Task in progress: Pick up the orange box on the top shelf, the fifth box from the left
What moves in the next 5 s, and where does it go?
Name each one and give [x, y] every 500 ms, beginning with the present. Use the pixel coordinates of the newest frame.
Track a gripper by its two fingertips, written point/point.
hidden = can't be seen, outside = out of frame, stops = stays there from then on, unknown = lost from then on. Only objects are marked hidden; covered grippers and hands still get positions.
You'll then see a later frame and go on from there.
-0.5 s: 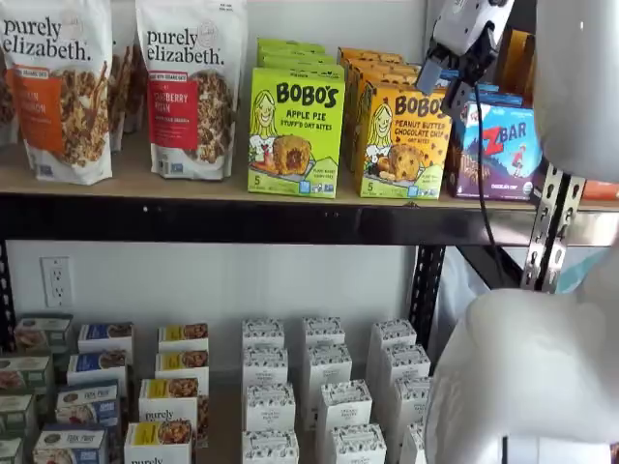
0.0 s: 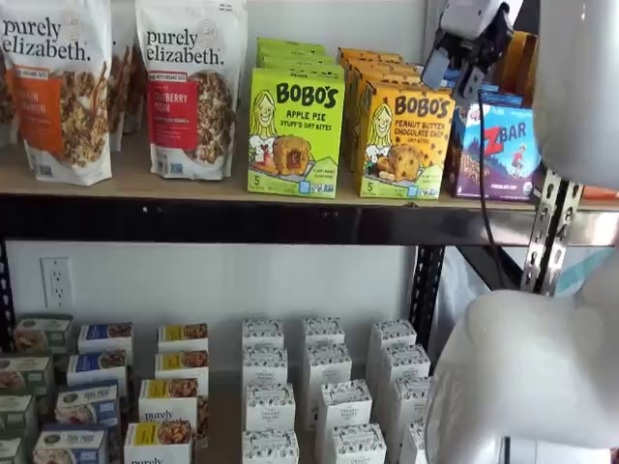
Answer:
robot gripper: [427, 85]/[461, 103] [428, 68]/[455, 95] [429, 52]/[449, 86] [427, 46]/[444, 84] [426, 48]/[442, 84] [422, 59]/[440, 89] [415, 69]/[434, 97] [406, 81]/[426, 105] [400, 87]/[420, 112] [396, 92]/[414, 119] [391, 98]/[408, 125]

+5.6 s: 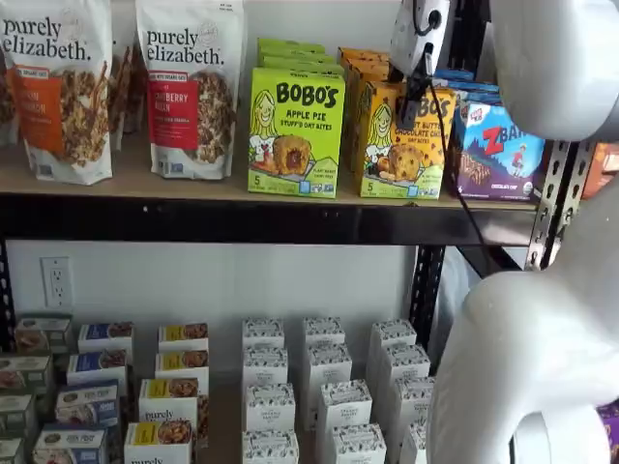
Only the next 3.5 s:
orange Bobo's peanut butter chocolate chip box: [404, 141] [404, 141] [405, 141] [404, 138] [404, 135] [414, 134] [424, 142] [429, 152]
robot gripper: [391, 102]/[405, 129] [391, 104]/[403, 129] [392, 111]/[400, 129] [391, 109]/[399, 125] [391, 106]/[399, 122] [399, 104]/[407, 121] [409, 110]/[417, 128] [415, 119]/[423, 138]

